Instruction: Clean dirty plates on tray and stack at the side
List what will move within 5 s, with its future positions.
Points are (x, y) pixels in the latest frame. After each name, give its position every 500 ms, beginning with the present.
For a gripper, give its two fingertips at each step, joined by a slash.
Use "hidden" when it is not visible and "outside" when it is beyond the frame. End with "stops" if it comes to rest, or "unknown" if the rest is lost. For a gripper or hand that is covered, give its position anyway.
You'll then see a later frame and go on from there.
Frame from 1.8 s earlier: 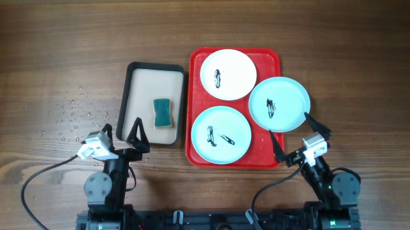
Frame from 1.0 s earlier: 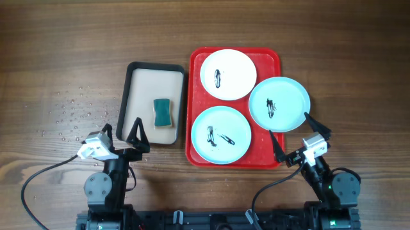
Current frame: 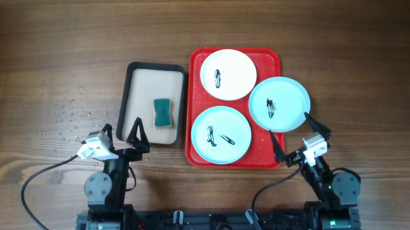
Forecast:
robot's left gripper: (110, 124)/(138, 118) (110, 124)/(138, 118) (110, 124)/(138, 118) (110, 124)/(138, 118) (111, 123)/(139, 118) (103, 112)/(134, 109) (124, 107)/(151, 94) (163, 117)/(166, 115) (156, 108)/(167, 102) (159, 106)/(167, 104) (165, 118)/(166, 118)
robot's right gripper: (271, 130)/(304, 114) (271, 130)/(304, 114) (271, 130)/(304, 114) (271, 130)/(304, 114) (271, 130)/(305, 113) (270, 133)/(301, 105) (257, 87)/(274, 89) (250, 116)/(267, 115) (251, 114)/(268, 114) (252, 114)/(267, 114) (256, 120)/(266, 120)

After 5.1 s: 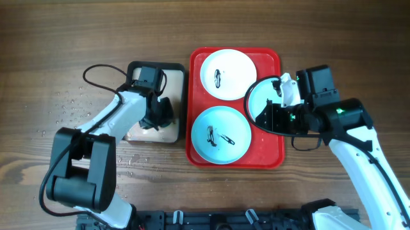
green sponge: (163, 114) (184, 116) (204, 118) (210, 128) (224, 127) (233, 123) (233, 120) (233, 117) (208, 124) (172, 122) (154, 118)
light blue plate: (221, 135) (220, 132) (220, 129) (219, 128) (221, 126) (223, 124) (225, 120) (226, 117) (221, 125) (221, 129) (225, 124)
white plate: (228, 75) (228, 75) (228, 75) (228, 75) (229, 73) (232, 70) (236, 66) (240, 61) stops
robot's left gripper: (165, 119)/(165, 119) (176, 103)/(176, 103) (206, 116)/(206, 116) (223, 131)/(223, 131) (201, 125)/(201, 125) (240, 138)/(240, 138) (199, 129)/(199, 129) (235, 118)/(235, 118) (209, 130)/(209, 130) (163, 101)/(163, 101) (145, 111)/(162, 103)
robot's right gripper: (257, 120)/(266, 121) (251, 129)/(259, 130) (248, 130)/(248, 130) (248, 129)/(248, 129) (246, 129)/(246, 129) (249, 129)/(250, 130) (246, 130)/(246, 130) (251, 128)/(251, 128) (247, 131)/(247, 131) (246, 126)/(246, 126) (255, 112)/(256, 112)

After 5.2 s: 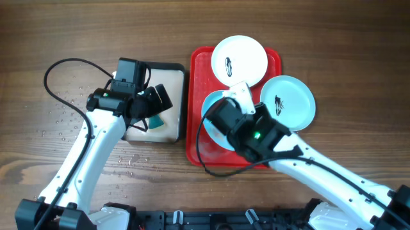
light blue plate: (227, 121) (222, 115) (222, 112) (221, 115) (264, 109) (358, 94) (353, 97) (347, 101) stops
mint green plate: (288, 103) (288, 103) (288, 103) (288, 103) (288, 103) (288, 103) (286, 107) (285, 110) (254, 121) (231, 129) (231, 129)
robot's left gripper: (138, 113)/(167, 100) (138, 113)/(167, 100) (138, 113)/(167, 100) (138, 113)/(167, 100) (138, 113)/(167, 100) (138, 113)/(167, 100) (138, 113)/(167, 100) (138, 114)/(167, 100) (138, 114)/(167, 100) (147, 121)/(164, 112) (143, 114)/(155, 109)
robot's right gripper: (253, 110)/(253, 110) (240, 109)/(240, 109) (237, 106)/(238, 106) (234, 109)/(234, 109) (245, 113)/(245, 113) (381, 118)/(381, 119) (327, 98)/(336, 106) (308, 124)/(312, 126) (268, 130)/(269, 130) (255, 116)/(264, 115) (260, 114)/(270, 113)

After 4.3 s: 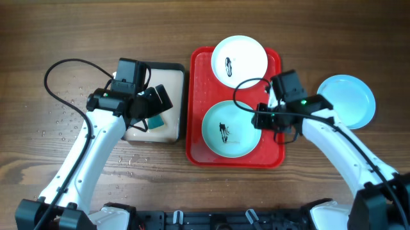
green sponge: (154, 118) (153, 118) (152, 119) (154, 111) (183, 112) (213, 123) (206, 117) (205, 117) (172, 108) (152, 109) (152, 113)
mint green plate: (231, 129) (231, 129) (231, 129) (231, 129) (229, 128) (225, 125) (225, 120) (223, 121) (224, 122) (240, 115) (242, 108)
robot's left gripper: (138, 114)/(167, 100) (154, 128)/(157, 126) (148, 115)/(150, 115) (152, 124)/(152, 124) (176, 101)/(176, 101) (222, 127)/(222, 127) (226, 121)/(226, 121) (200, 120)/(200, 120) (166, 99)/(166, 99) (150, 113)/(154, 112) (138, 119)/(166, 107)
robot's right gripper: (253, 121)/(262, 122) (258, 115)/(268, 114) (261, 114)/(271, 114) (266, 114)/(275, 115) (255, 123)/(260, 123) (253, 125)/(253, 125) (253, 125)/(253, 125) (251, 125)/(251, 125) (250, 125)/(250, 125) (273, 111)/(273, 111) (264, 102)/(264, 101)

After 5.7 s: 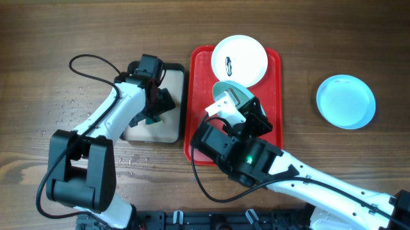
mint green plate: (238, 105) (238, 105) (262, 99) (317, 94) (346, 101) stops
white plate: (240, 61) (240, 61) (240, 61) (240, 61) (239, 65) (239, 73) (241, 78) (238, 94) (232, 117) stops
robot's left gripper: (138, 119)/(166, 107) (138, 119)/(166, 107) (138, 119)/(166, 107) (138, 119)/(166, 107) (138, 118)/(166, 107) (138, 118)/(166, 106) (139, 116)/(166, 104) (149, 125)/(176, 112) (148, 114)/(163, 107) (148, 115)/(158, 111) (148, 120)/(154, 117)
robot's right gripper: (256, 99)/(256, 99) (255, 99)/(256, 99) (263, 104)/(263, 104) (372, 116)/(372, 116) (268, 60)/(283, 61) (260, 85)/(260, 85) (268, 64)/(277, 63) (264, 113)/(264, 113) (257, 115)/(270, 116) (259, 113)/(273, 113) (263, 111)/(278, 111)

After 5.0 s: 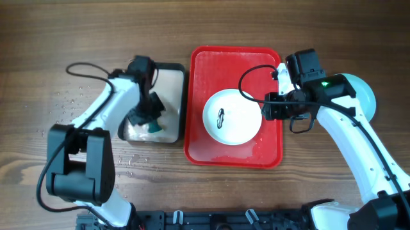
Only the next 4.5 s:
green sponge: (153, 120) (152, 124) (149, 121) (156, 106) (181, 100) (233, 114) (228, 108) (213, 108) (222, 123) hidden
robot's left gripper: (148, 120)/(154, 117) (149, 118)/(149, 118) (152, 132)/(153, 131) (152, 110)/(152, 110) (185, 96)/(185, 96) (219, 117)/(219, 117) (236, 111)/(236, 111) (216, 109)/(216, 109) (221, 124)/(221, 124) (195, 107)/(195, 107)
robot's right gripper: (263, 111)/(278, 111) (267, 111)/(282, 112) (267, 111)/(282, 112) (260, 111)/(273, 113) (259, 114)/(265, 115) (259, 116)/(259, 116) (261, 116)/(261, 116) (259, 116)/(259, 117) (259, 117)/(259, 117) (255, 117)/(255, 117)

